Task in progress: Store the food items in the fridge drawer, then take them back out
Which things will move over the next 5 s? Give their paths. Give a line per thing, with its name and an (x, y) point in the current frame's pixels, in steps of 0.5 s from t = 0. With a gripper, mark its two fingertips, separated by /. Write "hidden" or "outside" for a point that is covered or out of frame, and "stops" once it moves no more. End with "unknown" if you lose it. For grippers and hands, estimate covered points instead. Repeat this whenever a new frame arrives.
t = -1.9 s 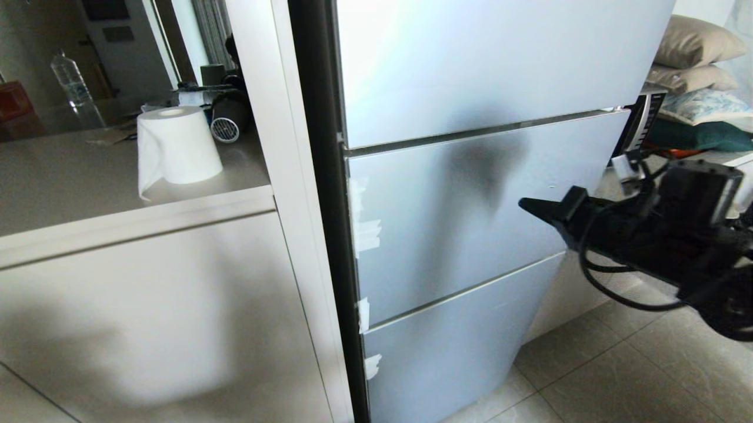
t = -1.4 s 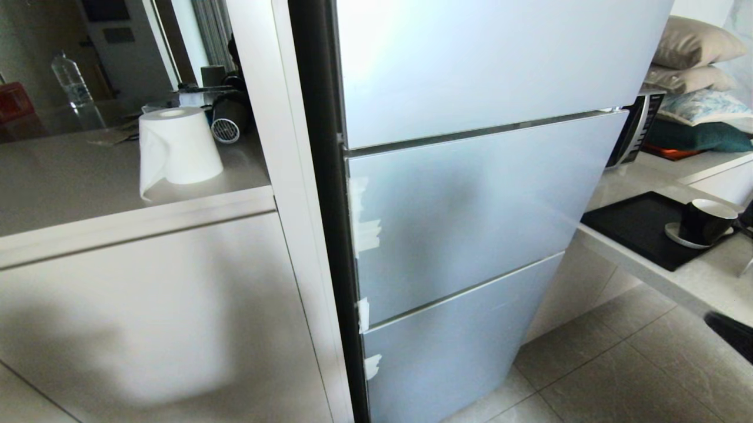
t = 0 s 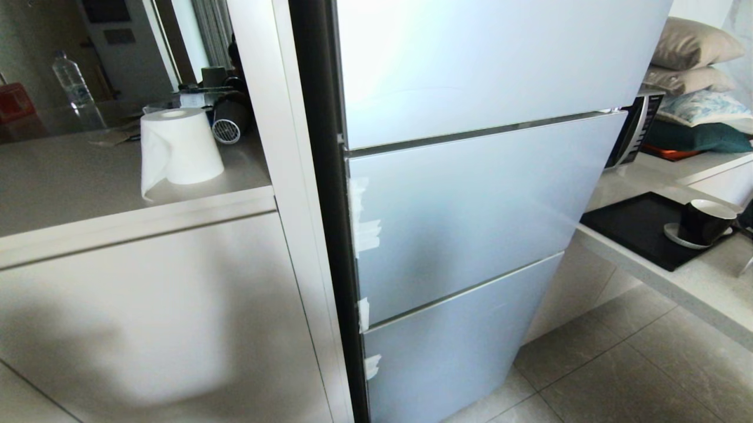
silver middle fridge door: (476, 209) (476, 209) (476, 209) (476, 209) (476, 209) (476, 209) (476, 209) (476, 209) (464, 209) (392, 209) (392, 209)

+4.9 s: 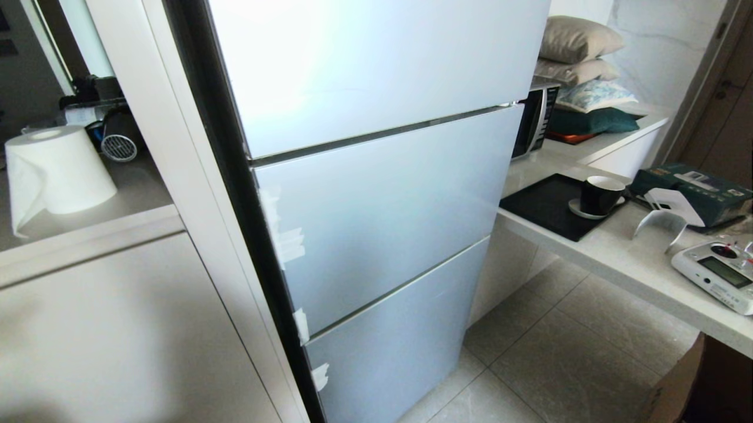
silver middle fridge door: (392, 209) (392, 209) (392, 209) (392, 209) (392, 209) (392, 210) (402, 218) (414, 228) (443, 239) (518, 237) (594, 236)
left gripper: outside outside (200, 216)/(205, 222) (220, 214)/(225, 220) (243, 212)/(248, 218) (266, 211)/(270, 217) (281, 227)/(284, 234) (306, 259)/(310, 266) (326, 300)/(330, 308) (196, 285)/(204, 294) (67, 271)/(78, 279)

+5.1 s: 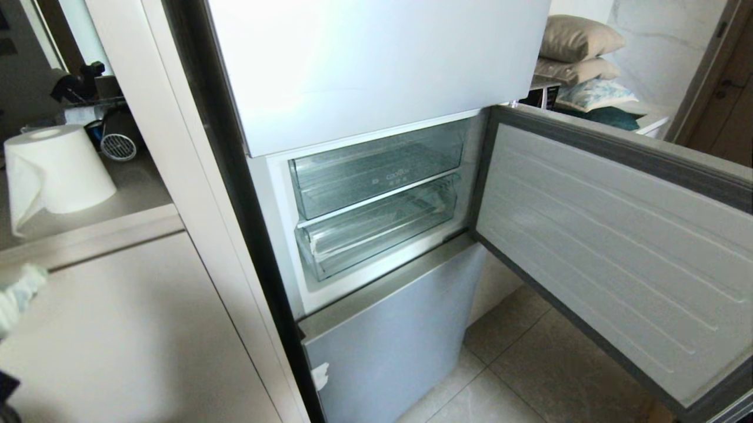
silver middle fridge door: (614, 235) (616, 221) (616, 224) (615, 229) (615, 231) (615, 231) (649, 235) (712, 242) hidden hidden hidden
clear plastic fridge drawer: (378, 227) (378, 227) (378, 227) (378, 227) (378, 227) (378, 227) (416, 228) (496, 232) (587, 252) (659, 276) (664, 277)

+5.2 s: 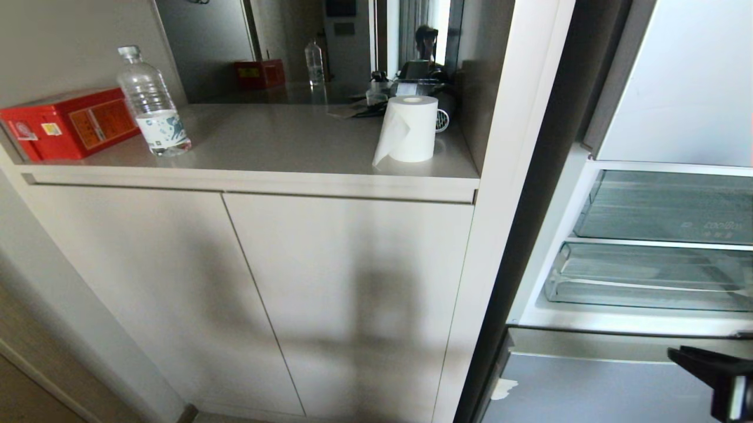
right gripper: (668, 351)/(681, 348) (597, 306)/(631, 305) (564, 292)/(608, 293) (556, 290)/(604, 292) (557, 282)/(607, 284) (553, 273)/(604, 277) (554, 270)/(591, 273) (558, 273)/(574, 273) (559, 278)/(570, 277) (561, 281)/(583, 283) (552, 274)/(591, 277)

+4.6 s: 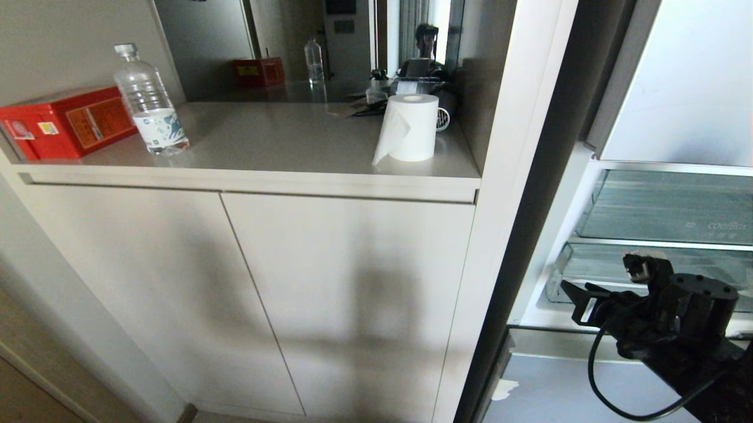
clear plastic fridge drawer: (664, 277) (664, 277) (664, 277) (664, 277) (664, 277) (665, 280) (671, 290) (674, 296) stops
right gripper: (561, 282)/(586, 284) (551, 273)/(593, 276) (554, 271)/(604, 277) (555, 266)/(601, 271) (556, 266)/(586, 268) (563, 278)/(569, 276) (580, 297)/(586, 294) (604, 302)/(621, 300) (636, 283)/(681, 285) (629, 278)/(658, 278) (622, 274)/(635, 272)

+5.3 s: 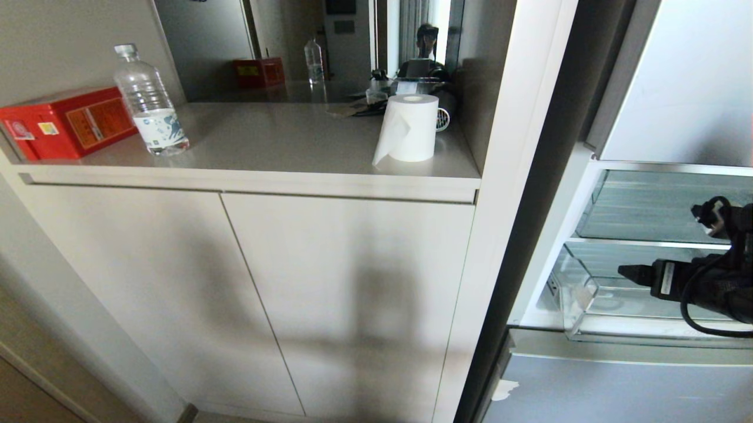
clear plastic fridge drawer: (674, 296) (681, 307) (689, 322) (693, 329) (698, 337) (702, 344) stops
right gripper: (618, 271)/(620, 268) (614, 286)/(617, 283) (639, 314)/(641, 310) (660, 334)/(662, 330) (680, 352)/(683, 348) (700, 371)/(703, 367) outside outside outside outside outside

